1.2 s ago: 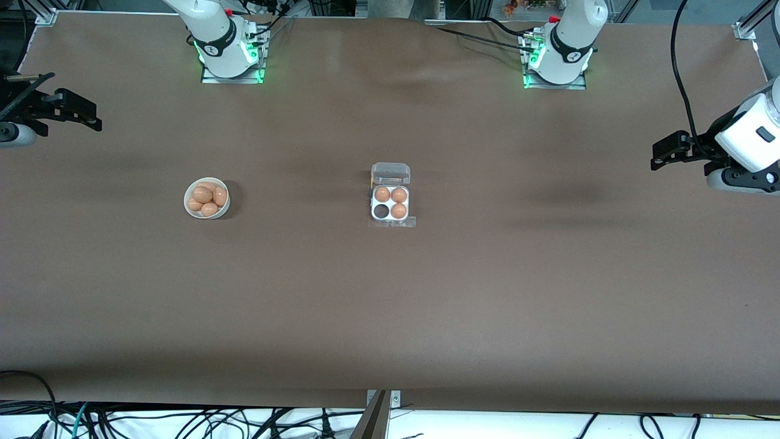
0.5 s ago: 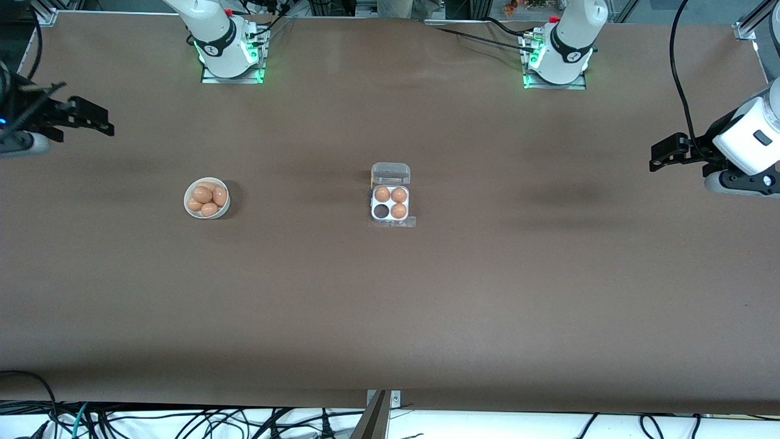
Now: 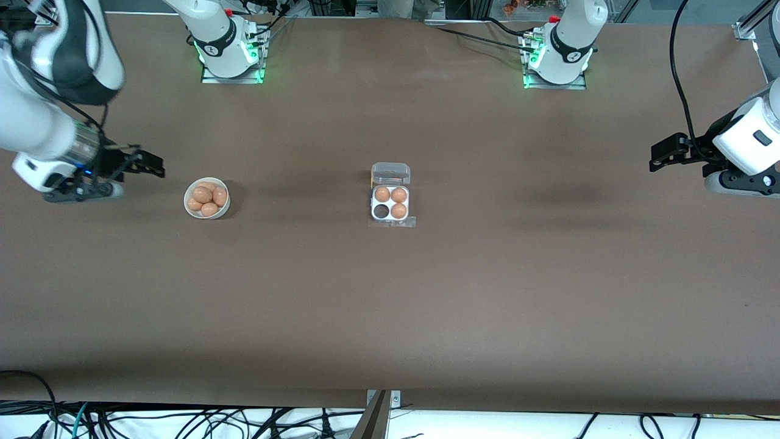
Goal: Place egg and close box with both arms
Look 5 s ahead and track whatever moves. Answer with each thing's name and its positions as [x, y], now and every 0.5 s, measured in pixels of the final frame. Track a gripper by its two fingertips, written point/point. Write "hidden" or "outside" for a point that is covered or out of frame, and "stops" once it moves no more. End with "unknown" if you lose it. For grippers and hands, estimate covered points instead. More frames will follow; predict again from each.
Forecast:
brown egg: [202, 194] [202, 194] [202, 194] [202, 194] [202, 194] [201, 193] [178, 187] [138, 171] [185, 185] [289, 208] [356, 213]
robot's right gripper: [123, 178]/[161, 174] [160, 195]/[194, 192] [175, 199]/[207, 197] [184, 199]/[215, 197] [194, 199]/[210, 199] [193, 200]/[209, 199] [169, 196]/[187, 195] [108, 173]/[130, 173] [159, 189]/[179, 189] [281, 217]/[299, 218] [331, 220]/[348, 221]

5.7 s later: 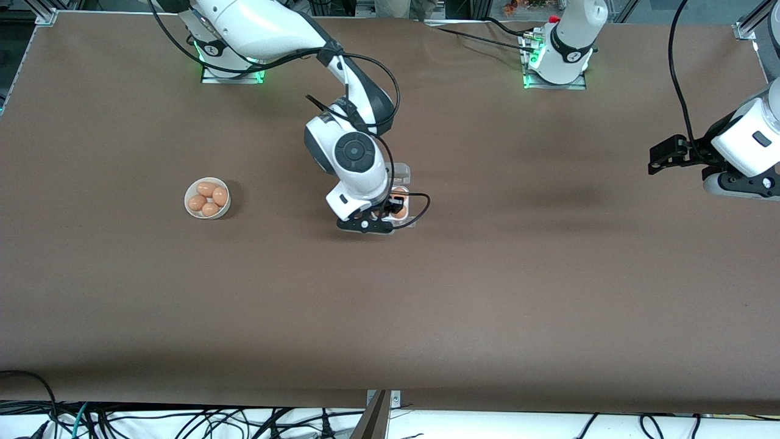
robot's left gripper: [652, 169]/[702, 174] [647, 170]/[697, 175] [593, 172]/[638, 176] [499, 148]/[515, 150] [435, 133]/[436, 134] [394, 134]/[395, 134] [396, 145]/[397, 145] [391, 169]/[393, 169] [426, 181]/[441, 180] [478, 227]/[520, 222] [558, 251]/[604, 248]
robot's right gripper: [369, 212]/[386, 213] [374, 211]/[390, 213] [364, 210]/[396, 214] [312, 215]/[347, 220] [194, 192]/[237, 194] [116, 172]/[161, 171] [102, 158]/[146, 155] [85, 153]/[128, 152] [79, 148]/[123, 146] [71, 144]/[116, 143] [66, 141]/[112, 140]

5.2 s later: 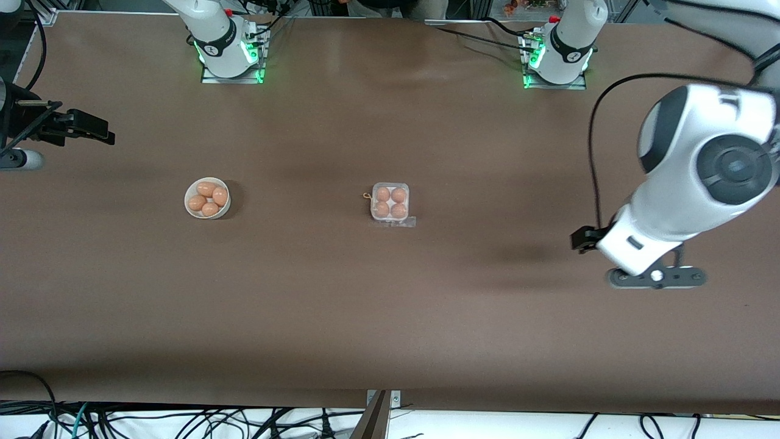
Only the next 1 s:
robot's left gripper: [583, 248]/[632, 247] [641, 211]/[691, 210] [637, 188]/[685, 186]

